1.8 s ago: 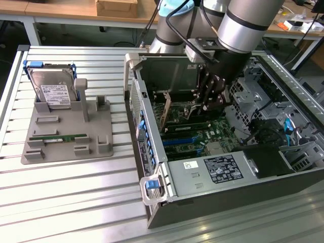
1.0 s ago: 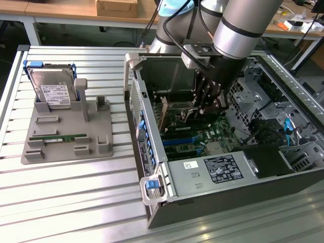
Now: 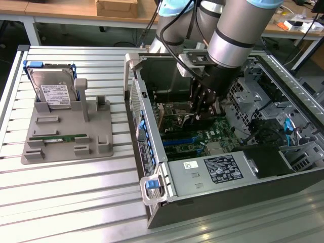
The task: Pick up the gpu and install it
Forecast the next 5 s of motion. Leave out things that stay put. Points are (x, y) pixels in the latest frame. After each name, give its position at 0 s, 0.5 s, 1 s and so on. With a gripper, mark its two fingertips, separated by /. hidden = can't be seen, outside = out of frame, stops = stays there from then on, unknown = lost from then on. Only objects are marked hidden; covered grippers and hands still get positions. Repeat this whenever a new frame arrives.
graphics card with metal bracket: (186, 121) (184, 124) (183, 127) (181, 129) (181, 132) stops
gripper: (192, 118)/(195, 123) (191, 122)/(193, 127) (189, 125)/(191, 130) (186, 128)/(189, 133) stops

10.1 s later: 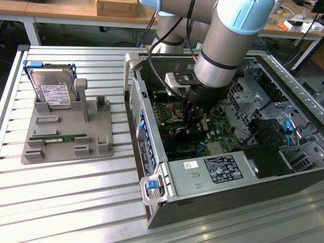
gripper: (183, 132)/(185, 137) (183, 133)/(185, 138) (183, 133)/(185, 138) (183, 131)/(186, 139) (182, 130)/(186, 141) (183, 128)/(187, 140) (185, 120)/(190, 131) (197, 123)/(197, 123) (205, 121)/(205, 121) (207, 116)/(207, 116) (210, 111)/(210, 111)

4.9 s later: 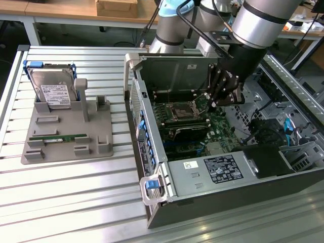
gripper: (210, 111)/(210, 111) (210, 111)/(210, 111) (203, 113)/(203, 113) (190, 120)/(190, 120) (183, 124)/(183, 124) (180, 126)/(180, 127) (179, 129)/(179, 129) (180, 127)/(180, 127) (187, 114)/(188, 115) (199, 113)/(199, 113) (199, 112)/(199, 113)

